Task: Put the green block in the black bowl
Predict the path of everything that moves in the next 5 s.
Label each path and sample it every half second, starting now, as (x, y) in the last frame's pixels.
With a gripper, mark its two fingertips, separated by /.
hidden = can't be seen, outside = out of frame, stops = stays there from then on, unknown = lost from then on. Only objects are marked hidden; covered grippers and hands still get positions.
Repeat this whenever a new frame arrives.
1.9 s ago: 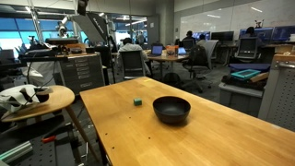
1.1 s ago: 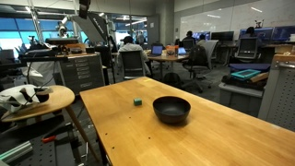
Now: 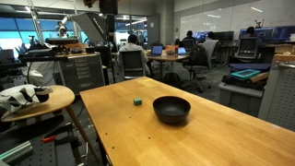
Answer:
gripper: (112, 42)/(110, 41) (120, 52)/(118, 51) (125, 62)/(122, 59) (125, 71)/(123, 67) (129, 80)/(126, 76) (131, 86)/(128, 82) (135, 91)/(131, 86) (136, 95)/(132, 90) (138, 99)/(134, 94) (140, 103)/(136, 98) (140, 103)/(138, 100)

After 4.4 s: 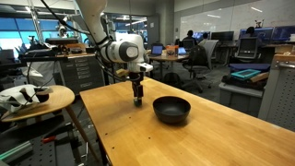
green block: (137, 102) (137, 102) (138, 103) (140, 101) (147, 96) (157, 88) (165, 80) (169, 84) (168, 95) (170, 105) (174, 110)
gripper: (140, 103)/(136, 97) (140, 104)/(138, 100) (139, 103)/(138, 100) (140, 102)/(139, 100) (148, 96)/(147, 93) (159, 89)/(157, 87) (167, 80)/(166, 77) (171, 83)/(170, 81) (170, 97)/(169, 94) (171, 106)/(170, 103) (176, 115)/(175, 110)

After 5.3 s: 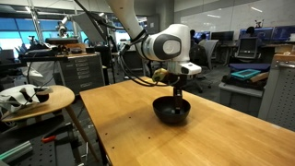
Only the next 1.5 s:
gripper: (178, 114)/(177, 108) (180, 105)/(179, 97) (182, 80)/(176, 75) (178, 58)/(167, 56)

